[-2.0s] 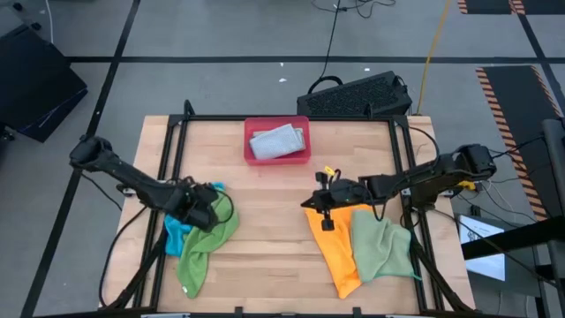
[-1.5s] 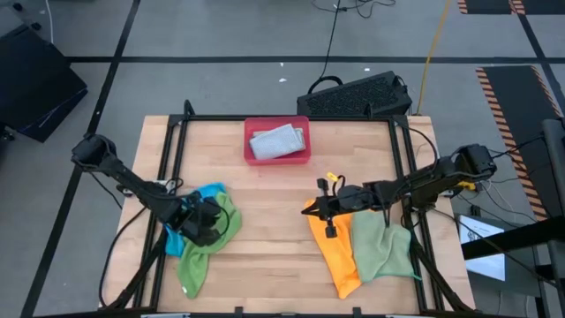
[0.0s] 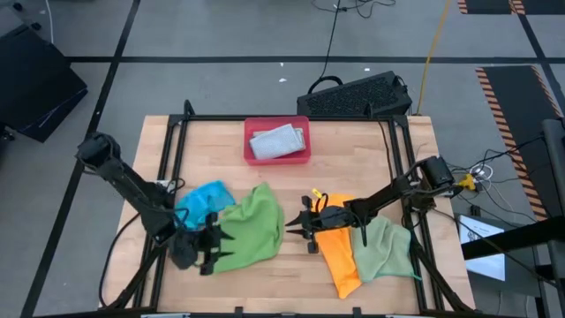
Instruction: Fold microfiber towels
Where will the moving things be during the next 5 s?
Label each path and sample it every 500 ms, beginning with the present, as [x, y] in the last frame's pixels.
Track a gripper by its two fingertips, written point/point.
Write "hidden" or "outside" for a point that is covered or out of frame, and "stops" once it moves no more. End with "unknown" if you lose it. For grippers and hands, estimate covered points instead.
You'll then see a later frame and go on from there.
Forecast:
bright green microfiber towel: [248, 231] [247, 231] [248, 231] [251, 228] [257, 223] [260, 221] [264, 220] [268, 219] [277, 243] [276, 237] [274, 230]
robot's left gripper: [235, 240]/[234, 253] [216, 260]/[215, 271] [212, 267]/[212, 275] [229, 257]/[229, 257] [251, 232]/[251, 232] [263, 219]/[264, 219] [273, 222]/[273, 223] [272, 228]/[272, 229] [241, 243]/[241, 244] [236, 217]/[236, 217] [236, 218]/[237, 219]
robot's right gripper: [286, 231]/[285, 226] [287, 233]/[287, 228] [287, 232]/[286, 228] [287, 238]/[287, 231] [281, 246]/[281, 235] [269, 247]/[271, 235] [278, 253]/[281, 239] [288, 236]/[288, 234] [305, 241]/[305, 241] [313, 221]/[313, 216] [306, 240]/[309, 229]

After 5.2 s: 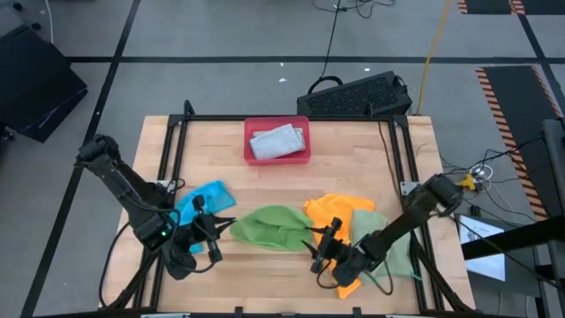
bright green microfiber towel: [274, 228] [274, 230] [275, 230] [274, 230] [274, 230] [274, 229] [274, 228] [275, 216] [270, 194] [268, 235] [267, 252]
robot's left gripper: [236, 219]/[237, 219] [237, 219]/[237, 221] [237, 220]/[237, 220] [237, 220]/[238, 221] [238, 220]/[238, 222] [238, 221]/[238, 222] [239, 224]/[239, 224] [232, 209]/[232, 209] [212, 197]/[212, 198] [217, 261]/[217, 262] [211, 292]/[210, 292]
robot's right gripper: [301, 239]/[306, 228] [305, 237]/[311, 227] [308, 236]/[313, 228] [310, 232]/[315, 223] [305, 234]/[309, 227] [303, 233]/[310, 223] [305, 223]/[306, 222] [313, 193]/[313, 193] [319, 189]/[319, 189] [311, 248]/[311, 247] [313, 276]/[313, 276]

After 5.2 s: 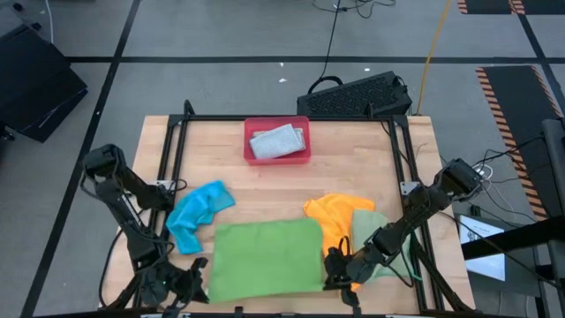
bright green microfiber towel: [267, 259] [267, 258] [266, 254] [274, 257] [279, 259] [275, 258] [286, 262] [281, 238] [273, 252] [271, 266] [269, 267]
robot's left gripper: [207, 304]/[207, 304] [215, 277]/[215, 277] [217, 257]/[217, 258] [216, 276]/[216, 276] [212, 278]/[212, 278] [209, 266]/[209, 267] [213, 287]/[213, 288] [204, 231]/[204, 231] [207, 288]/[207, 289] [207, 277]/[207, 278] [207, 268]/[207, 269]
robot's right gripper: [322, 291]/[322, 290] [319, 267]/[319, 267] [315, 244]/[315, 244] [335, 274]/[334, 273] [342, 285]/[342, 284] [332, 268]/[332, 268] [350, 276]/[350, 276] [349, 221]/[349, 220] [333, 274]/[333, 273] [320, 262]/[320, 262] [314, 249]/[314, 249]

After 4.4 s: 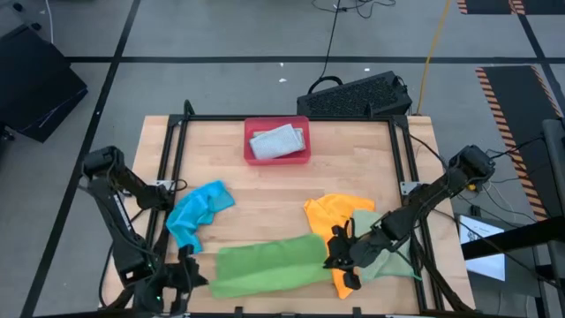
robot's left gripper: [208, 283]/[208, 284] [206, 269]/[206, 269] [212, 262]/[212, 263] [214, 254]/[216, 260] [221, 261]/[222, 272] [225, 289]/[224, 300] [221, 286]/[218, 299] [221, 286]/[221, 286] [225, 287]/[225, 288] [231, 283]/[230, 284] [239, 280]/[238, 281]
robot's right gripper: [324, 269]/[324, 268] [314, 251]/[314, 250] [316, 242]/[316, 242] [314, 240]/[315, 233] [308, 256]/[308, 248] [305, 267]/[305, 257] [301, 261]/[302, 252] [282, 263]/[283, 253] [255, 280]/[256, 268] [242, 289]/[243, 275] [239, 289]/[240, 275]

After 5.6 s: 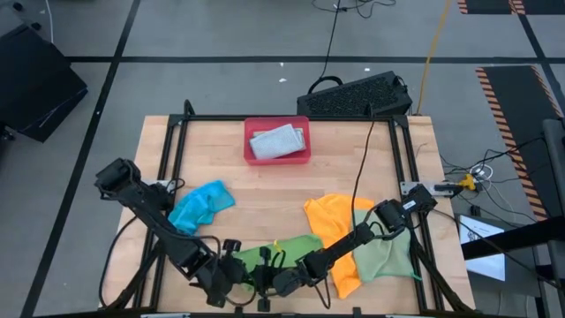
bright green microfiber towel: [273, 262] [269, 262] [269, 262] [270, 261] [260, 239] [250, 214] [261, 226] [277, 253] [277, 256] [277, 253] [278, 250]
robot's left gripper: [241, 275]/[240, 281] [225, 269]/[221, 290] [226, 264]/[224, 278] [225, 266]/[225, 267] [220, 234]/[220, 234] [209, 189]/[209, 189] [230, 245]/[230, 245] [253, 287]/[252, 288] [257, 276]/[257, 277] [268, 244]/[268, 244] [268, 230]/[268, 231]
robot's right gripper: [240, 280]/[240, 279] [241, 282]/[241, 281] [239, 280]/[239, 280] [238, 275]/[238, 275] [231, 238]/[231, 237] [242, 175]/[242, 175] [262, 241]/[262, 240] [282, 275]/[281, 274] [282, 271]/[282, 271] [283, 251]/[283, 250] [287, 236]/[287, 235]

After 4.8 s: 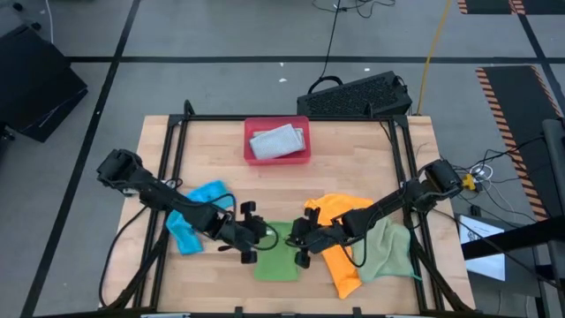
robot's left gripper: [267, 233]/[267, 234] [270, 222]/[270, 225] [270, 218]/[271, 226] [273, 234]/[274, 241] [267, 243]/[268, 251] [265, 249]/[264, 257] [261, 268]/[259, 283] [265, 258]/[264, 269] [265, 260]/[265, 262] [267, 260]/[267, 260] [260, 275]/[260, 275]
robot's right gripper: [286, 239]/[286, 239] [289, 230]/[289, 229] [292, 220]/[295, 212] [285, 223]/[285, 222] [281, 223]/[281, 223] [279, 226]/[279, 225] [292, 265]/[291, 254] [296, 277]/[294, 265] [295, 279]/[293, 265] [292, 269]/[291, 261] [288, 270]/[288, 269]

